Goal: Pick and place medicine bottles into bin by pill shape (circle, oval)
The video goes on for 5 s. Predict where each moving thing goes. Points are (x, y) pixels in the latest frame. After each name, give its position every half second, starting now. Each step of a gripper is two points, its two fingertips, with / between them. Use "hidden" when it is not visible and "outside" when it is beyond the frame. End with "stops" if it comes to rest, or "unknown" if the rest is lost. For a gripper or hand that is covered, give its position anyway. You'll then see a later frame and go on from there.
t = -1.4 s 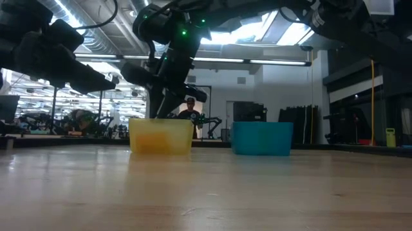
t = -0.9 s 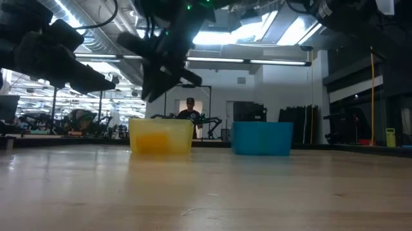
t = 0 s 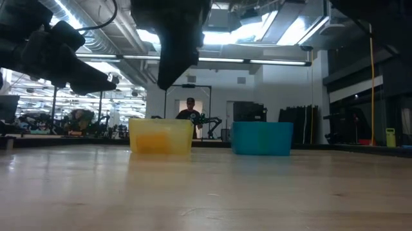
robot's right gripper: (160, 86)/(162, 89) (186, 68)/(185, 72) (208, 28)/(206, 35) (238, 42)/(234, 48) (317, 52)/(312, 57) (315, 13)/(309, 20) (347, 7)/(339, 14) (351, 11)/(343, 18) (353, 33)/(345, 39) stops

